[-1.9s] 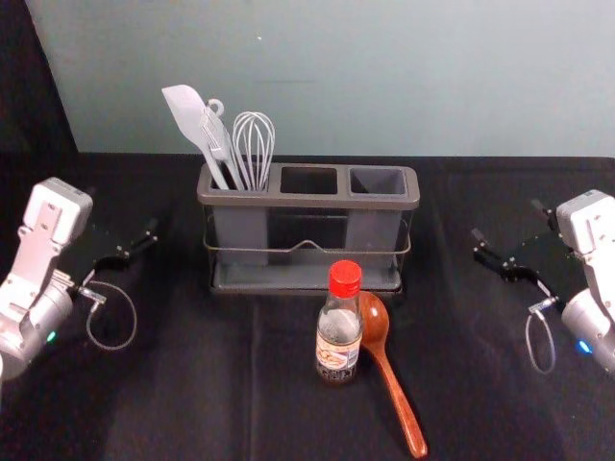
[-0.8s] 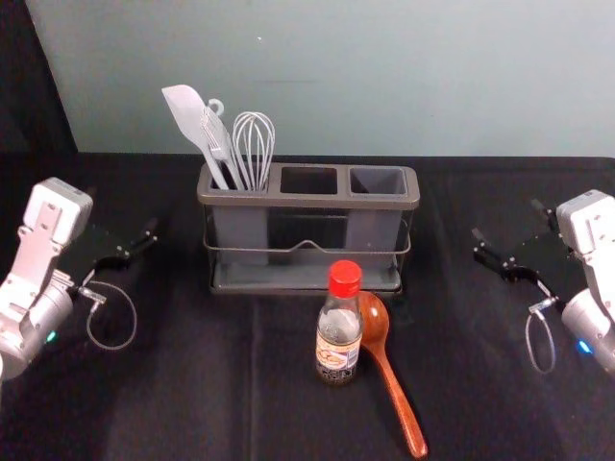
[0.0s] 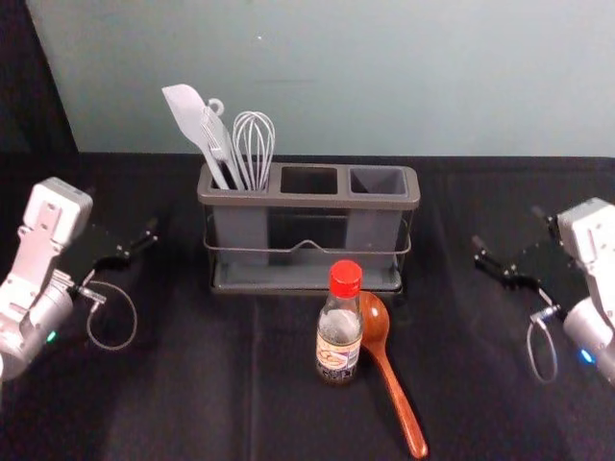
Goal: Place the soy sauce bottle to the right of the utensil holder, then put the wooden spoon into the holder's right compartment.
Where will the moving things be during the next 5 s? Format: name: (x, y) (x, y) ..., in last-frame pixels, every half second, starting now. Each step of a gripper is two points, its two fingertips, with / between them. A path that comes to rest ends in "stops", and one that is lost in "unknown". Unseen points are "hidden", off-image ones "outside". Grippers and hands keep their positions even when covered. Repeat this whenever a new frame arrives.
soy sauce bottle with red cap: (339, 327) (339, 327) (339, 327) (339, 327) (339, 327) (339, 327) (339, 327) (342, 318) (378, 304) (449, 285) (463, 259)
robot's right gripper: (481, 243)/(537, 214) (480, 278)/(538, 248) (442, 316)/(501, 282) (385, 323)/(444, 285) (334, 303)/(390, 264) (308, 290)/(362, 250) (315, 284)/(346, 260) (325, 273)/(347, 257) (359, 256)/(383, 240) (450, 237)/(473, 224) (470, 210)/(492, 199)

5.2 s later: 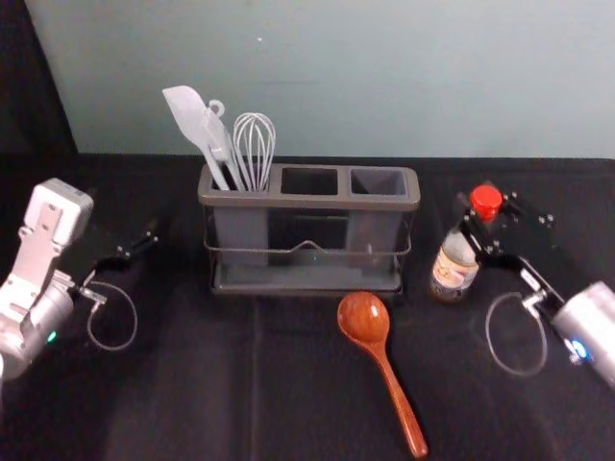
soy sauce bottle with red cap: (463, 248) (450, 229) (447, 227) (444, 229) (436, 230) stops
robot's right gripper: (463, 198)/(483, 187) (451, 179)/(471, 171) (449, 179)/(469, 171) (448, 180)/(468, 172) (444, 176)/(483, 161) (450, 184)/(507, 159) (395, 264)/(449, 231) (373, 301)/(426, 269) (374, 301)/(427, 269) (370, 323)/(422, 290) (362, 350)/(412, 314)

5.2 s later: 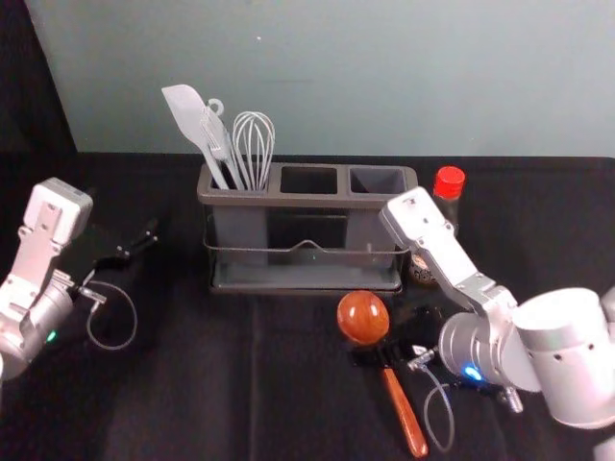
wooden spoon: (381, 361) (381, 361) (381, 361) (381, 361) (381, 361) (382, 361) (388, 359) (410, 355) (449, 303) (451, 277) (453, 266)
robot's right gripper: (356, 350)/(406, 316) (348, 342)/(398, 313) (342, 334)/(392, 306) (337, 331)/(387, 303) (337, 331)/(386, 303) (336, 329)/(385, 301) (342, 325)/(383, 300) (362, 319)/(406, 288) (403, 258)/(456, 224) (414, 218)/(478, 180) (409, 224)/(472, 185)

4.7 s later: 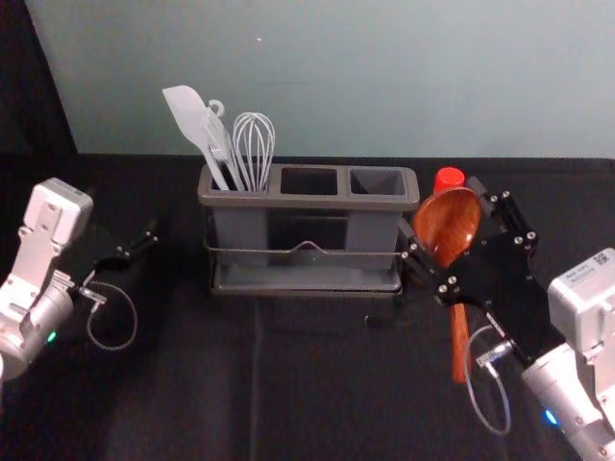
wooden spoon: (453, 267) (453, 265) (455, 235) (424, 134) (410, 77) (408, 70) (395, 98) (385, 136) (378, 159) (376, 175) (377, 188)
robot's right gripper: (408, 225)/(471, 187) (409, 223)/(472, 185) (412, 194)/(477, 154) (375, 86)/(440, 37) (369, 34)/outside (381, 25)/outside (367, 61)/(429, 26) (356, 100)/(414, 66) (351, 124)/(407, 92) (348, 135)/(406, 100) (369, 83)/(444, 45)

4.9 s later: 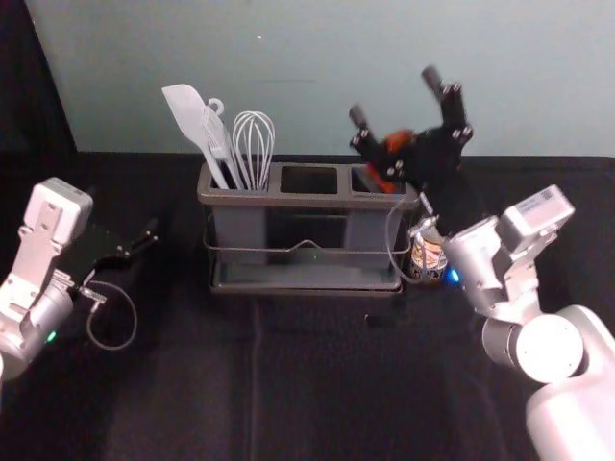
wooden spoon: (381, 188) (364, 186) stops
robot's right gripper: (360, 105)/(431, 68) (420, 14)/outside (485, 13)/outside (528, 110)/(608, 73) (528, 183)/(597, 154) (510, 218)/(572, 191) (497, 210)/(557, 183) stops

